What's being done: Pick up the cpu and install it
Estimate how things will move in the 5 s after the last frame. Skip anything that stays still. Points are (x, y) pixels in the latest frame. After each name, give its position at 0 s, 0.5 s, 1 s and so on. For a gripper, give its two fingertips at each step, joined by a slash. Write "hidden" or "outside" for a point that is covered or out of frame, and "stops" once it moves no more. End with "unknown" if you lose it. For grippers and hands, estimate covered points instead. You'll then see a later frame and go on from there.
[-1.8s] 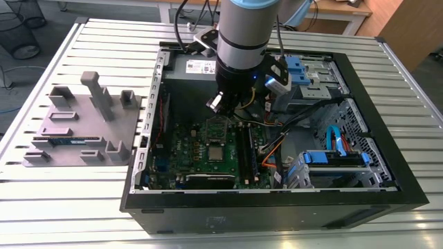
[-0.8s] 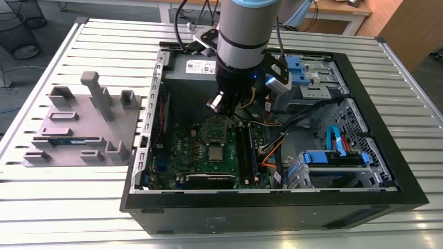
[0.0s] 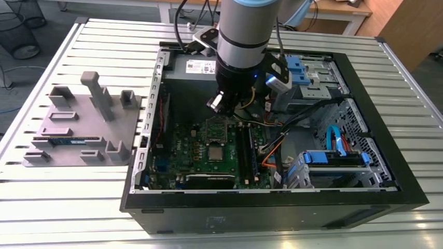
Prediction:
metal CPU socket load plate: (216, 131) (216, 131) (216, 131) (216, 132) (216, 132) (215, 133) (215, 134) (215, 136) (215, 137) (215, 141) (215, 146)
gripper: (230, 116)/(230, 116) (230, 116)/(230, 116) (230, 117)/(230, 117) (230, 118)/(230, 118) (230, 120)/(230, 120) (230, 122)/(229, 122) (229, 124)/(229, 124) (229, 127)/(229, 127) (229, 130)/(229, 130) (229, 133)/(229, 133) (229, 134)/(229, 134)

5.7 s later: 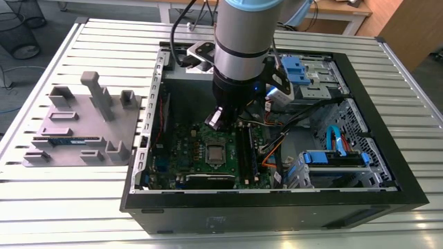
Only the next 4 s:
gripper: (229, 134)/(229, 134) (227, 134)/(227, 134) (227, 134)/(227, 134) (227, 134)/(227, 134) (227, 134)/(226, 134) (225, 137)/(225, 137) (222, 139)/(222, 139) stops

